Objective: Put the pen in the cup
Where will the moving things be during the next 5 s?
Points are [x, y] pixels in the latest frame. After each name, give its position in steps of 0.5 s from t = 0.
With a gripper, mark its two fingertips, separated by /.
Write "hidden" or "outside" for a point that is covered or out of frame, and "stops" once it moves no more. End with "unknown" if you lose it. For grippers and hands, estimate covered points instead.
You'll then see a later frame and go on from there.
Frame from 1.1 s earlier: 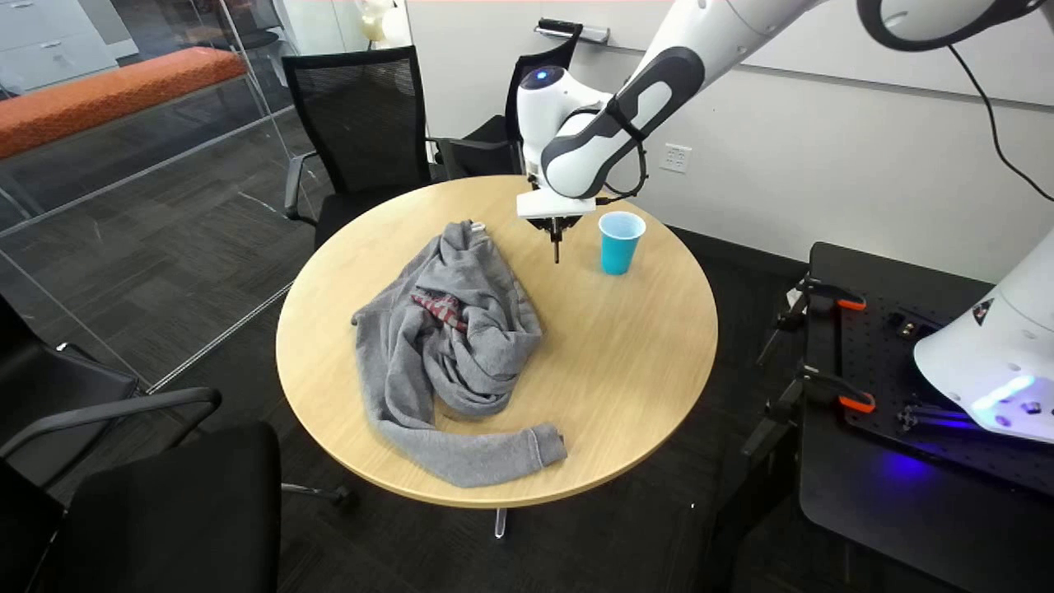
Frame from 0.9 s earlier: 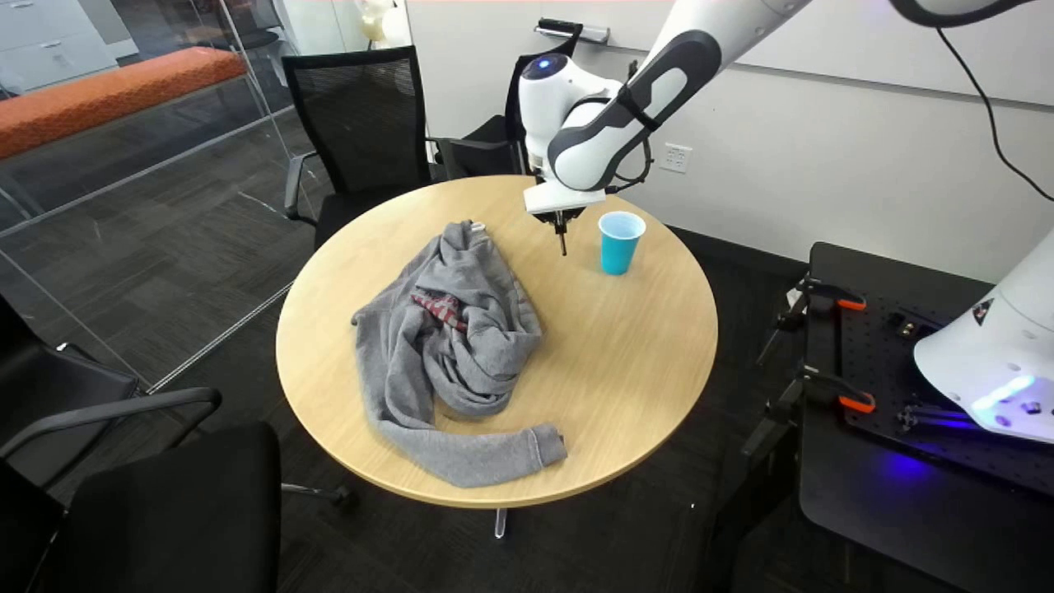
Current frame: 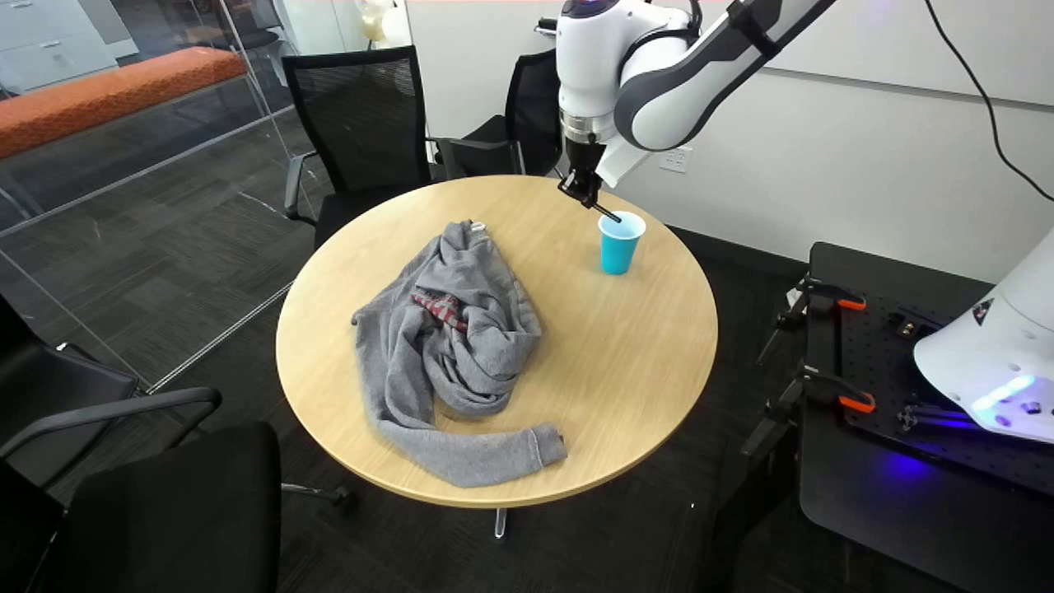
black pen: [590, 204] [617, 206] [626, 205] [634, 202] [647, 196] hidden hidden hidden hidden hidden hidden
gripper: [590, 200]/[586, 204] [613, 202]/[610, 207] [622, 203]/[619, 207] [633, 194]/[628, 198] [647, 188]/[641, 190] [632, 185]/[626, 187] [627, 184]/[622, 185] [633, 194]/[628, 195] [635, 199]/[630, 199] [640, 192]/[635, 192] [634, 199]/[629, 199]

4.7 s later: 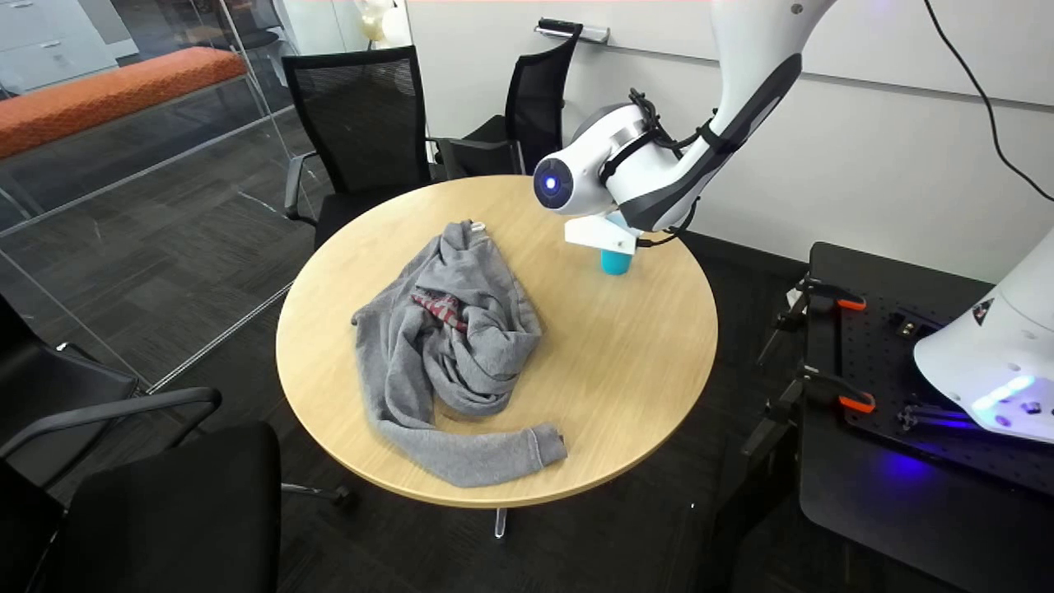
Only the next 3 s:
gripper: [639, 193]/[633, 193] [634, 202]/[628, 202] [644, 206]/[618, 204] [649, 203]/[609, 196] [662, 175]/[621, 164] [674, 154]/[630, 141] [675, 154]/[631, 141]

